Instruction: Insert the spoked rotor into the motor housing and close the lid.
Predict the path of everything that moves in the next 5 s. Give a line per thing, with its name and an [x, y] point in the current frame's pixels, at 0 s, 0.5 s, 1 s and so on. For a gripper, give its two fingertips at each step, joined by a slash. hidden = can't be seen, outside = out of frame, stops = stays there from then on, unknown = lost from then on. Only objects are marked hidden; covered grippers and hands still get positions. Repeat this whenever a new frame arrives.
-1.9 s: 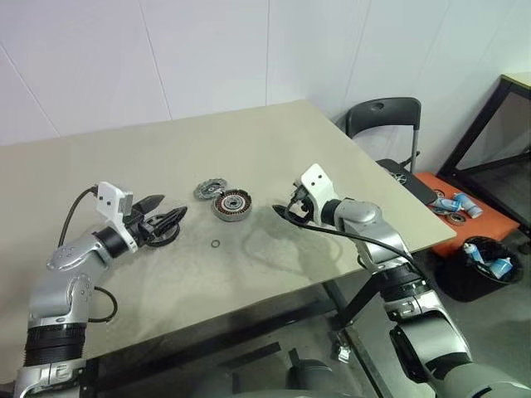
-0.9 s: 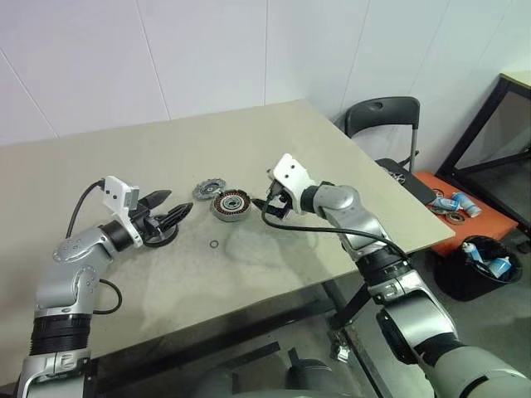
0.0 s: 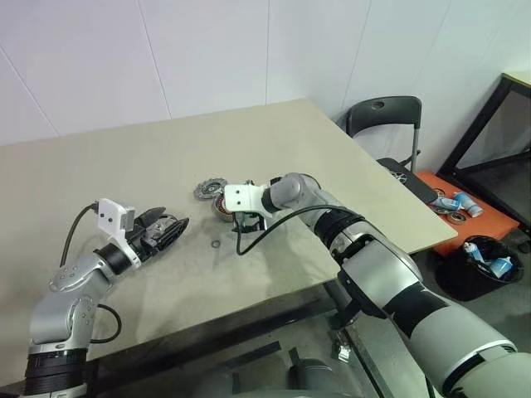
motor housing with copper coils: [232, 205] [229, 206] [229, 205] [231, 204] [233, 205] [237, 209] [240, 213] [258, 225] [270, 235] stops
gray ribbed motor lid: [211, 189] [207, 190] [213, 186] [222, 181] [227, 182] [238, 183] [248, 184] [265, 196] hidden [283, 211] hidden
left gripper: [166, 208]/[189, 218] [164, 216]/[188, 226] [164, 218]/[188, 227] [165, 219]/[190, 227] [165, 219]/[190, 226] [165, 218]/[190, 225] [165, 217]/[190, 224] [171, 214]/[195, 222] [175, 213]/[199, 220] [176, 211]/[200, 219] [204, 230]/[223, 244]
right gripper: [232, 217]/[236, 201] [232, 220]/[235, 202] [231, 218]/[236, 202] [230, 215]/[239, 202] [231, 216]/[240, 204] [232, 219]/[242, 207] [234, 222]/[244, 210] [257, 234]/[265, 218] [269, 246]/[275, 224] [257, 239]/[255, 221] [236, 217]/[242, 204]

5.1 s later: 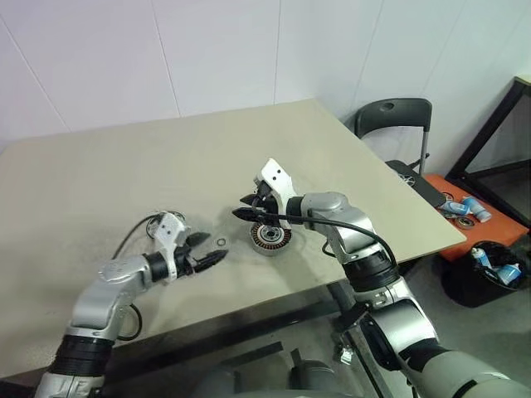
small dark ring washer: [220, 242] [220, 242] [224, 242] [228, 241] [228, 241] [228, 241] [227, 240] [243, 232] [271, 223] [279, 228] [276, 232]
left gripper: [211, 235]/[228, 250] [211, 232]/[230, 247] [216, 231]/[234, 246] [222, 227]/[240, 240] [224, 230]/[239, 240] [228, 233]/[237, 240] [231, 235]/[236, 240] [244, 227]/[251, 232] [271, 218]/[277, 224] [279, 223]/[285, 229] [276, 227]/[282, 232]
right gripper: [231, 212]/[240, 200] [254, 209]/[264, 199] [260, 211]/[270, 201] [260, 213]/[270, 204] [259, 214]/[269, 204] [259, 214]/[269, 205] [259, 215]/[269, 206] [265, 208]/[275, 199] [279, 198]/[290, 190] [287, 197]/[297, 191] [287, 199]/[298, 193]

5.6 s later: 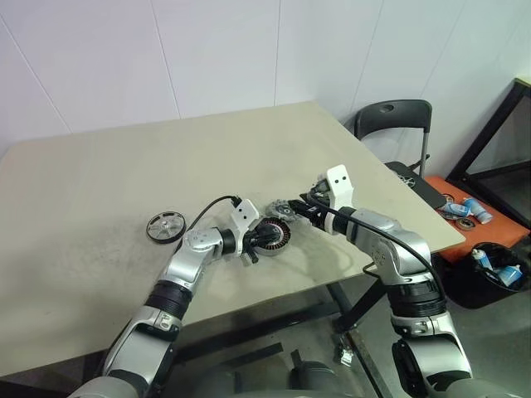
left gripper: [273, 231]/[279, 236] [263, 223]/[275, 234] [247, 215]/[261, 226] [232, 209]/[243, 218] [227, 209]/[239, 218] [219, 215]/[230, 226] [213, 231]/[224, 244] [216, 231]/[226, 244] stops
right gripper: [288, 201]/[299, 195] [288, 202]/[300, 196] [280, 210]/[289, 204] [265, 219]/[272, 213] [254, 214]/[261, 211] [259, 231]/[261, 226] [261, 236]/[264, 231] stops

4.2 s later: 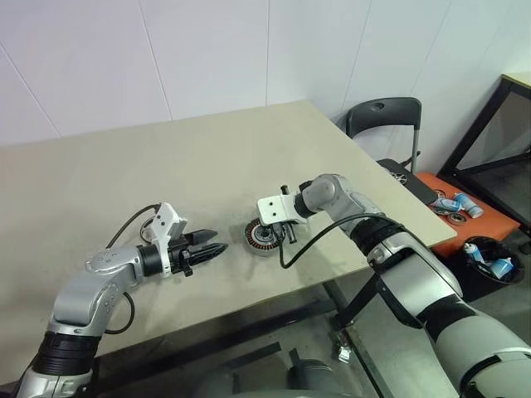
right gripper: [262, 233]/[265, 229] [260, 235]/[262, 231] [265, 236]/[268, 232] [267, 237]/[270, 233] [267, 237]/[270, 233] [265, 237]/[268, 233] [265, 237]/[268, 233] [265, 237]/[268, 233] [259, 246]/[261, 242] [258, 230]/[261, 227] [269, 236]/[272, 233]

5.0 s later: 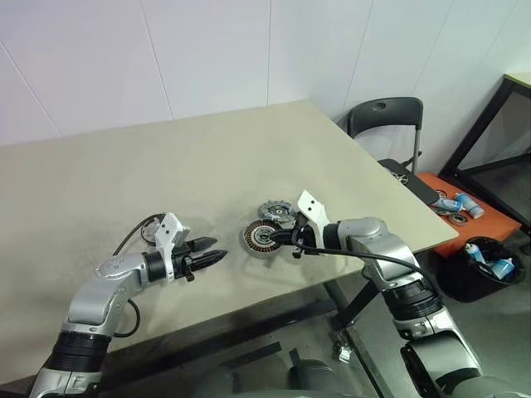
left gripper: [217, 240]/[228, 251] [219, 237]/[230, 249] [221, 235]/[231, 246] [221, 234]/[231, 246] [221, 235]/[231, 246] [222, 237]/[233, 249] [225, 231]/[236, 242] [227, 228]/[237, 239] [226, 229]/[237, 240] [192, 224]/[203, 231] [159, 227]/[166, 231]
right gripper: [269, 236]/[272, 233] [266, 238]/[270, 235] [262, 237]/[265, 234] [258, 234]/[261, 231] [258, 233]/[261, 230] [261, 221]/[265, 217] [260, 231]/[265, 226] [279, 222]/[282, 210] [286, 225]/[281, 210] [253, 212]/[251, 196] [234, 204]/[238, 187]

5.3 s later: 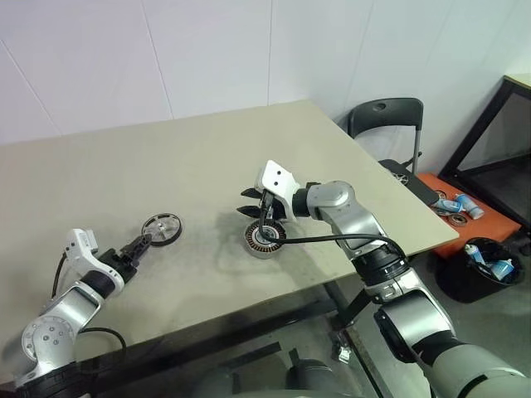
spoked rotor: [162, 230] [163, 229] [168, 226] [175, 221] [197, 217] [265, 216] [261, 223] [265, 232] [266, 231] [270, 232] [272, 232]
left gripper: [149, 235]/[151, 238] [158, 239]/[159, 244] [171, 227]/[172, 232] [174, 221]/[176, 225] [196, 217]/[196, 221] [261, 216]/[262, 221] [258, 221]/[258, 226] [261, 231]/[262, 235] [262, 230]/[263, 234] [266, 231]/[267, 235] [270, 231]/[270, 235]
right gripper: [236, 209]/[240, 194] [243, 211]/[247, 197] [244, 215]/[248, 200] [247, 215]/[251, 200] [251, 211]/[256, 196] [278, 175]/[289, 166] [283, 185]/[294, 177] [281, 187]/[292, 178] [281, 189]/[292, 180] [279, 192]/[289, 182] [278, 194]/[289, 184]

